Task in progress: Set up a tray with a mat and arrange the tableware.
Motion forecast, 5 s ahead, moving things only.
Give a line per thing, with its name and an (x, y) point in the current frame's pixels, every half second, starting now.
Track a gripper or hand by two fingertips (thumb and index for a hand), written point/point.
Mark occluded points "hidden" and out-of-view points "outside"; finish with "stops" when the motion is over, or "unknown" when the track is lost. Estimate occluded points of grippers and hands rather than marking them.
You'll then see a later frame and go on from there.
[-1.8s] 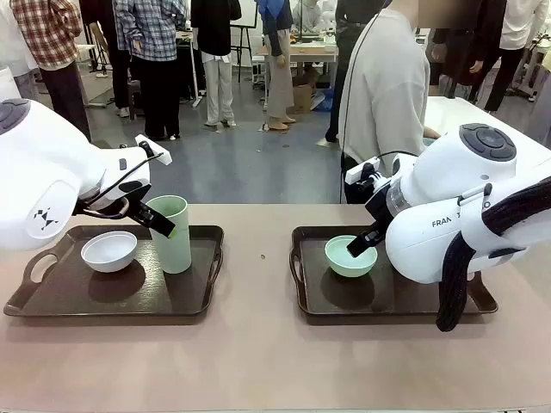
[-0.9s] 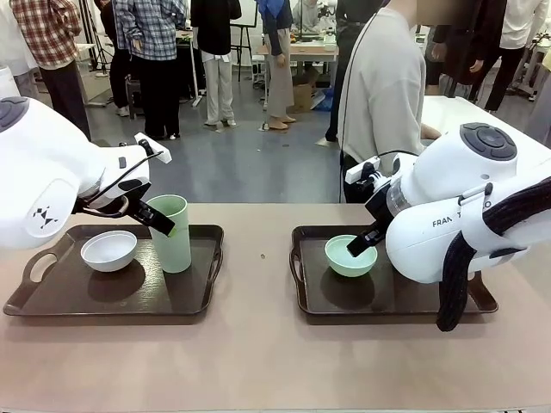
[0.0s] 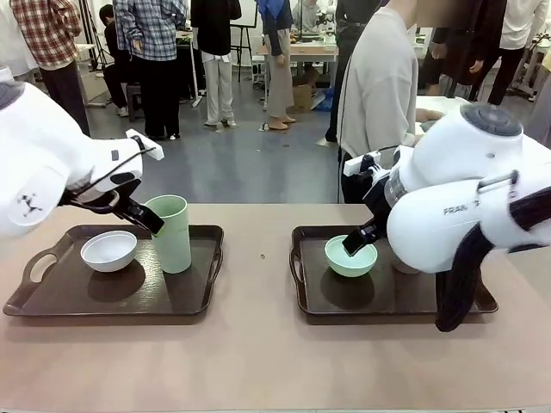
light blue cloth mat: (442, 130) (439, 131) (437, 132) (404, 141) (373, 150) (354, 162) (357, 179) (357, 182) (362, 185) (364, 187) (352, 187)
hand on the left: (441, 119)/(451, 120) (439, 119)/(448, 122) (437, 120)/(446, 124) (391, 133)/(401, 141) (348, 143)/(357, 156) (324, 148)/(327, 163) (329, 162)/(328, 176) (326, 167)/(326, 181) (329, 171)/(330, 185) (332, 172)/(333, 187) (321, 172)/(321, 186)
hand on the right: (446, 135)/(455, 143) (443, 132)/(452, 142) (434, 134)/(442, 145) (404, 134)/(406, 143) (378, 136)/(377, 142) (372, 148)/(379, 154) (380, 167)/(387, 176) (378, 170)/(387, 179) (384, 173)/(393, 182) (387, 175)/(397, 184) (376, 172)/(386, 181)
robot's left gripper: (159, 232)/(128, 214) (135, 240)/(99, 224) (125, 247)/(89, 231) (114, 226)/(83, 226) (58, 182)/(43, 210) (11, 202)/(1, 235) (5, 207)/outside stops
robot's right gripper: (381, 234)/(350, 251) (428, 256)/(385, 270) (447, 265)/(400, 279) (468, 250)/(426, 243) (526, 261)/(500, 226) (549, 270)/(534, 229) stops

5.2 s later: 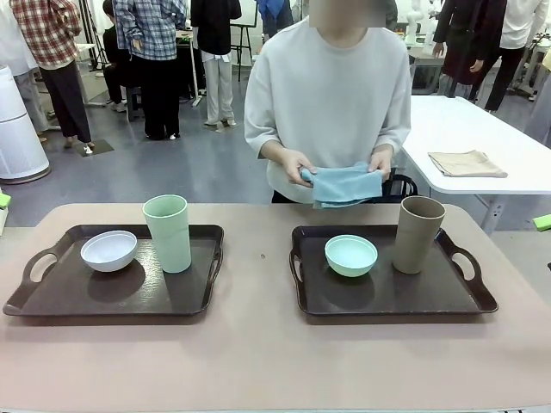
light blue cloth mat: (344, 186) (336, 181) (338, 176) (351, 176) (355, 179) (352, 178) (350, 177) (354, 180) (358, 180) (361, 181) (356, 171)
hand on the left: (314, 171)/(313, 186) (313, 160)/(308, 176) (335, 143)/(330, 158) (356, 140)/(349, 157) (357, 142)/(351, 157) (358, 144)/(351, 155) (350, 147)/(344, 159) (340, 152)/(335, 161) (307, 153)/(304, 163) (290, 146)/(288, 157) (331, 102)/(327, 113)
hand on the right: (369, 169)/(379, 179) (365, 165)/(373, 176) (366, 156)/(372, 173) (353, 134)/(361, 150) (359, 141)/(366, 153) (363, 145)/(368, 155) (368, 148)/(372, 156) (376, 146)/(381, 154) (406, 148)/(412, 154) (418, 163)/(426, 167) (394, 177)/(401, 185)
robot's left gripper: (7, 207)/outside (7, 207)/outside (64, 170)/(40, 193) (174, 170)/(132, 180) (244, 205)/(197, 206) (238, 197)/(191, 198) (271, 203)/(226, 198) (310, 200)/(266, 196) (323, 205)/(280, 201) (321, 208)/(279, 203) (327, 217)/(287, 211)
robot's right gripper: outside/(536, 228) outside/(536, 228) (534, 244)/(520, 215) (512, 214)/(498, 214) (494, 211)/(481, 214) (495, 210)/(483, 213) (471, 204)/(471, 218) (461, 219)/(480, 238) (453, 217)/(473, 237) (447, 216)/(467, 237) (436, 219)/(452, 239)

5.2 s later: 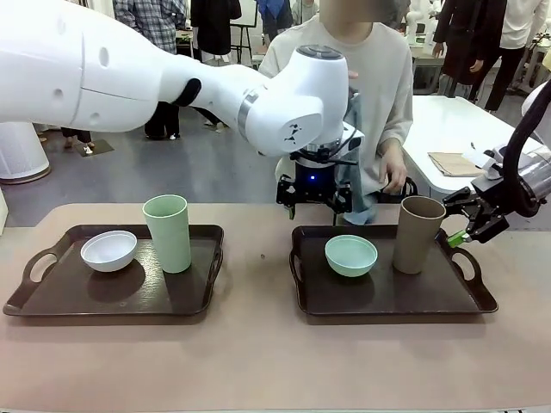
mint green bowl: (351, 256) (351, 256) (351, 256) (351, 256) (351, 256) (351, 256) (350, 255) (348, 232) (349, 195) (353, 184) (354, 184)
tall brown cup: (418, 234) (416, 234) (413, 236) (411, 238) (408, 238) (407, 237) (408, 237) (436, 209) (479, 170) (487, 169) (487, 169)
light blue cloth mat: (353, 163) (360, 152) (362, 160) (363, 167) (360, 169) (360, 169) (363, 166) (371, 160) (371, 149) (365, 153) (368, 189)
hand on the left: (357, 75)/(351, 86) (373, 67)/(363, 79) (369, 94)/(362, 105) (367, 117)/(362, 126) (370, 122)/(363, 130) (364, 127)/(358, 136) (351, 139)/(347, 148) (322, 132)/(322, 141) (291, 106)/(297, 114) (290, 97)/(296, 105) (296, 152)/(300, 161)
hand on the right: (381, 181)/(387, 191) (380, 126)/(376, 148) (382, 127)/(377, 143) (383, 128)/(377, 140) (380, 126)/(373, 141) (379, 125)/(372, 140) (393, 119)/(391, 137) (419, 110)/(419, 125) (447, 93)/(437, 109) (458, 98)/(443, 112) (459, 151)/(454, 163)
robot's left gripper: (333, 221)/(293, 215) (343, 234)/(304, 227) (343, 239)/(305, 232) (343, 244)/(305, 237) (336, 257)/(312, 253) (332, 257)/(315, 254) (326, 253)/(323, 253) (317, 246)/(315, 246) (320, 192)/(318, 192) (324, 182)/(322, 182) (324, 183)/(322, 183)
robot's right gripper: (433, 223)/(450, 243) (421, 223)/(438, 247) (411, 231)/(428, 256) (401, 234)/(416, 258) (396, 243)/(405, 258) (395, 243)/(405, 257) (398, 247)/(402, 254) (410, 219)/(423, 239) (457, 175)/(477, 198) (463, 177)/(484, 200) (464, 175)/(485, 199)

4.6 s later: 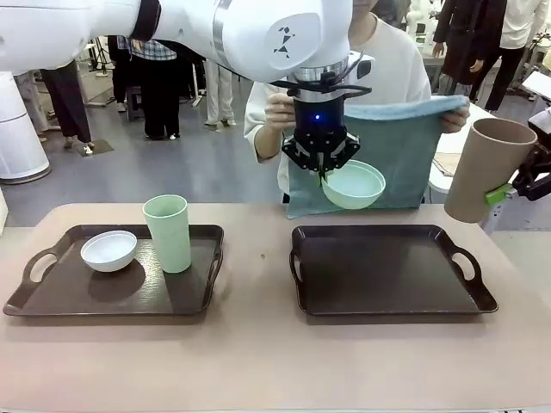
mint green bowl: (353, 184) (354, 184) (355, 184) (355, 184) (355, 184) (355, 184) (355, 184) (352, 190) (347, 205) (349, 213) (351, 222)
tall brown cup: (487, 169) (487, 169) (487, 169) (487, 169) (487, 169) (487, 169) (487, 169) (479, 180) (461, 204) (453, 211) (444, 219)
light blue cloth mat: (366, 156) (368, 197) (396, 234) (394, 264) (393, 278) stops
hand on the left: (290, 98)/(296, 106) (297, 165)/(300, 175) (300, 228)/(306, 241) (308, 266)/(307, 284) (305, 256)/(301, 272) (294, 218)/(288, 228) (283, 203)/(277, 209) (285, 205)/(278, 213) (287, 205)/(280, 213) (290, 205)/(284, 214) (294, 206)/(287, 214)
hand on the right: (460, 101)/(444, 115) (459, 163)/(456, 175) (504, 233)/(520, 240) (507, 269)/(518, 282) (478, 257)/(488, 269) (438, 218)/(451, 225) (429, 202)/(439, 205) (388, 201)/(399, 206) (390, 202)/(398, 208) (387, 198)/(396, 202) (385, 195)/(393, 196)
robot's left gripper: (324, 183)/(322, 183) (324, 183)/(322, 183) (324, 183)/(322, 182) (324, 183)/(322, 183) (324, 183)/(322, 183) (324, 182)/(322, 182) (325, 182)/(323, 182) (325, 183)/(323, 183) (319, 208)/(317, 208) (319, 230)/(317, 230) (320, 230)/(318, 230)
robot's right gripper: (464, 176)/(485, 199) (464, 175)/(485, 199) (464, 175)/(485, 199) (464, 175)/(485, 199) (464, 175)/(485, 199) (464, 175)/(485, 199) (464, 175)/(485, 199) (463, 176)/(484, 199) (440, 212)/(461, 234) (427, 224)/(446, 245) (426, 226)/(446, 247)

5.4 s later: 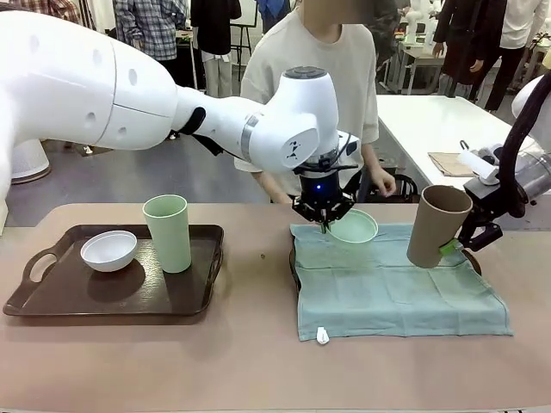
mint green bowl: (352, 229) (350, 237) (348, 245) (347, 250) stops
tall brown cup: (437, 225) (432, 232) (426, 238) (423, 242) stops
beige cloth mat: (466, 164) (466, 164) (466, 164) (466, 164) (464, 163) (456, 154) (436, 141) (407, 140) (350, 142) (287, 144) (227, 146)
hand on the left: (297, 206)/(290, 215) (347, 180)/(346, 184) (397, 154)/(402, 152) (433, 141)/(441, 139) (446, 146)/(455, 146) (445, 140)/(459, 138) (424, 129)/(441, 128) (414, 131)/(428, 133) (350, 133)/(358, 137) (272, 134)/(273, 140) (203, 134)/(199, 141)
hand on the right: (383, 193)/(391, 192) (411, 181)/(419, 184) (439, 168)/(447, 175) (465, 159)/(473, 169) (477, 158)/(485, 169) (469, 153)/(478, 163) (452, 141)/(459, 149) (422, 139)/(426, 150) (369, 137)/(370, 148) (310, 135)/(309, 146) (252, 134)/(250, 145)
robot's left gripper: (327, 230)/(325, 230) (325, 244)/(323, 244) (334, 248)/(314, 248) (331, 248)/(311, 248) (337, 232)/(305, 231) (314, 208)/(278, 202) (265, 177)/(227, 166) (236, 163)/(195, 156) (242, 164)/(201, 156) (241, 164)/(200, 156) (238, 162)/(197, 158)
robot's right gripper: (420, 228)/(440, 251) (413, 240)/(432, 262) (407, 241)/(429, 267) (411, 239)/(433, 265) (438, 239)/(455, 261) (475, 210)/(481, 229) (469, 195)/(453, 209) (434, 177)/(404, 184) (435, 173)/(405, 180) (435, 173)/(406, 181) (455, 176)/(424, 182)

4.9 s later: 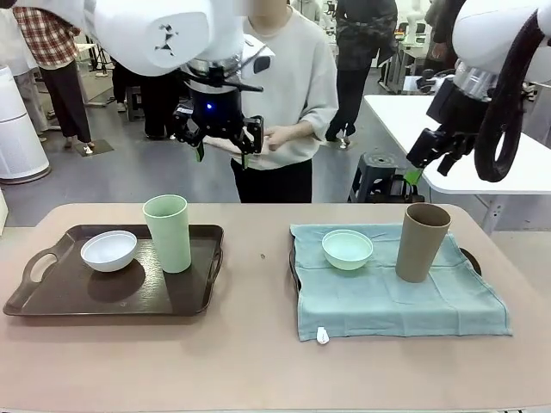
beige cloth mat: (236, 146) (191, 147) (159, 160) (153, 168) (147, 176) (141, 182) (140, 182) (152, 176) (169, 169) stops
hand on the left: (209, 135)/(205, 142) (177, 129)/(173, 135) (143, 143)/(138, 145) (131, 152)/(124, 156) (119, 162)/(110, 168) (108, 169)/(98, 176) (108, 170)/(97, 177) (122, 169)/(111, 176) (145, 171)/(138, 180) (163, 162)/(160, 172) (165, 142)/(162, 152)
hand on the right: (263, 132)/(260, 144) (206, 141)/(210, 151) (178, 155)/(185, 164) (177, 160)/(185, 169) (176, 165)/(184, 174) (172, 171)/(182, 178) (170, 168)/(181, 176) (178, 156)/(190, 167) (184, 139)/(194, 151) (179, 130)/(185, 140) (175, 136)/(179, 145)
robot's left gripper: (242, 164)/(202, 157) (164, 162)/(127, 161) (122, 166)/(83, 166) (94, 158)/(60, 169) (22, 175)/(1, 205) (4, 159)/outside stops
robot's right gripper: (442, 174)/(412, 181) (511, 202)/(473, 205) (527, 216)/(487, 217) (541, 220)/(510, 205) outside outside stops

